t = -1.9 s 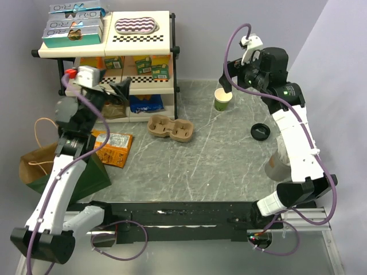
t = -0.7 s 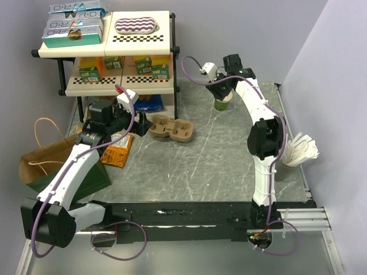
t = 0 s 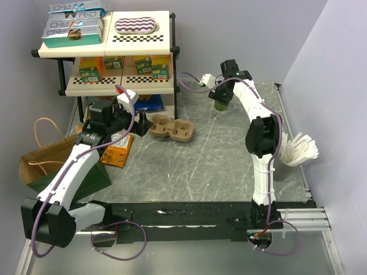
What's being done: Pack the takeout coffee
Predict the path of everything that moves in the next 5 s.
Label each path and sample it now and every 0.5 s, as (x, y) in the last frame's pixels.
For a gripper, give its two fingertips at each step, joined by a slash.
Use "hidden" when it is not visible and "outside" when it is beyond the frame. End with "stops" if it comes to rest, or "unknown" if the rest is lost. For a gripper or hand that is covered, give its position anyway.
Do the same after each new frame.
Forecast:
green paper cup: (222, 99) (221, 99) (222, 99) (222, 101) (204, 120) (194, 146) (189, 150) (191, 158) (190, 162) stops
robot's left gripper: (137, 114)/(152, 123) (137, 114)/(152, 123) (137, 116)/(152, 125) (137, 116)/(152, 125) (137, 118)/(153, 127) (136, 125)/(152, 130) (133, 129)/(150, 133) (132, 129)/(149, 134) (133, 129)/(149, 134) (135, 131)/(151, 137) (138, 121)/(154, 127)
robot's right gripper: (222, 104)/(224, 97) (223, 106)/(224, 99) (223, 102)/(223, 102) (222, 102)/(222, 102) (207, 121)/(207, 121) (195, 149)/(195, 149) (190, 150)/(190, 150) (193, 161)/(193, 161) (192, 168)/(192, 165) (198, 163)/(198, 152) (239, 128)/(243, 124)

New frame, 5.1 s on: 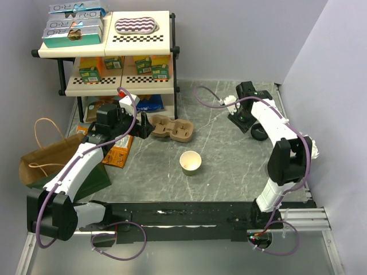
robot's right gripper: (244, 133)/(247, 129) (257, 139)/(259, 135) (263, 139)/(264, 136) (263, 138)/(264, 136) (262, 140)/(262, 138) (263, 142)/(263, 141) (263, 140)/(263, 140) (263, 140)/(263, 138) stops

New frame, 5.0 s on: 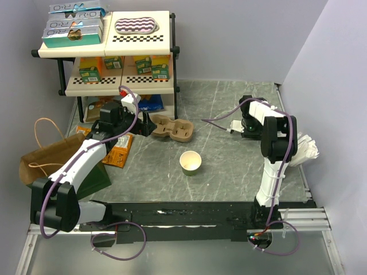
black cup lid: (260, 131) (260, 131) (260, 131) (260, 131) (260, 125) (258, 125) (254, 130) (251, 132) stops
robot's right gripper: (264, 140)/(265, 137) (265, 138)/(265, 135) (265, 138)/(265, 136) (265, 138)/(265, 138) (266, 133)/(266, 133) (257, 131)/(257, 131) (258, 136)/(258, 136) (255, 138)/(255, 136) (252, 129)/(254, 125) (258, 130)/(260, 127) (240, 118)/(244, 114)

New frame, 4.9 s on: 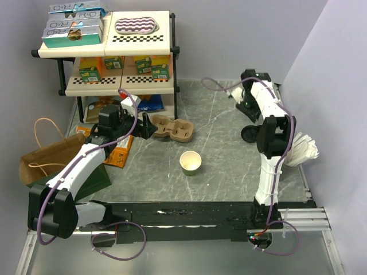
robot's left gripper: (142, 122)/(157, 128) (143, 122)/(158, 128) (142, 120)/(157, 126) (142, 121)/(157, 126) (142, 123)/(157, 128) (142, 123)/(157, 128) (142, 123)/(157, 129) (143, 125)/(157, 130) (144, 124)/(158, 129) (164, 113)/(177, 120) (161, 119)/(174, 127)
robot's right gripper: (253, 122)/(256, 119) (200, 116)/(206, 110) (216, 117)/(223, 111) (224, 120)/(232, 114) (251, 132)/(260, 127) (257, 135)/(262, 132) (258, 132)/(263, 130) (257, 126)/(261, 125) (256, 122)/(261, 120) (260, 125)/(273, 118) (261, 134)/(272, 129)

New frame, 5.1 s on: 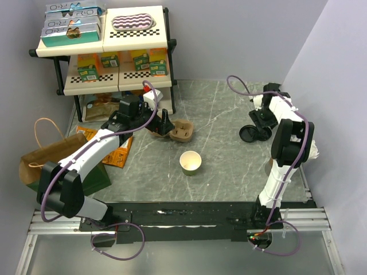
robot's right gripper: (260, 133)/(271, 129) (258, 129)/(266, 126) (256, 130)/(261, 128) (257, 129)/(260, 128) (256, 130)/(260, 129) (256, 135)/(259, 134) (256, 136)/(259, 135) (255, 136)/(257, 135) (255, 135)/(255, 135) (248, 131)/(252, 129) (243, 138)/(245, 132)

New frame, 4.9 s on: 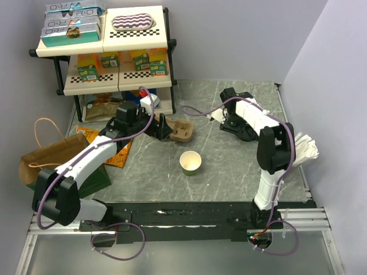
black cup lid: (247, 133) (247, 133) (247, 133) (246, 133) (244, 126) (224, 117) (197, 112) (190, 120) (189, 121) (192, 122) (194, 127)
robot's left gripper: (159, 123)/(172, 130) (155, 124)/(169, 131) (155, 124)/(169, 131) (155, 124)/(169, 131) (155, 123)/(169, 130) (158, 120)/(170, 133) (174, 113)/(176, 135) (184, 106)/(182, 126) (188, 109)/(184, 120) (184, 126)/(184, 126) (184, 129)/(184, 129)
robot's right gripper: (241, 137)/(243, 130) (244, 139)/(245, 133) (244, 144)/(245, 139) (245, 143)/(245, 143) (246, 134)/(246, 134) (235, 112)/(235, 112) (201, 119)/(201, 119) (194, 127)/(194, 127) (192, 129)/(192, 129) (192, 129)/(192, 129) (210, 107)/(213, 101)

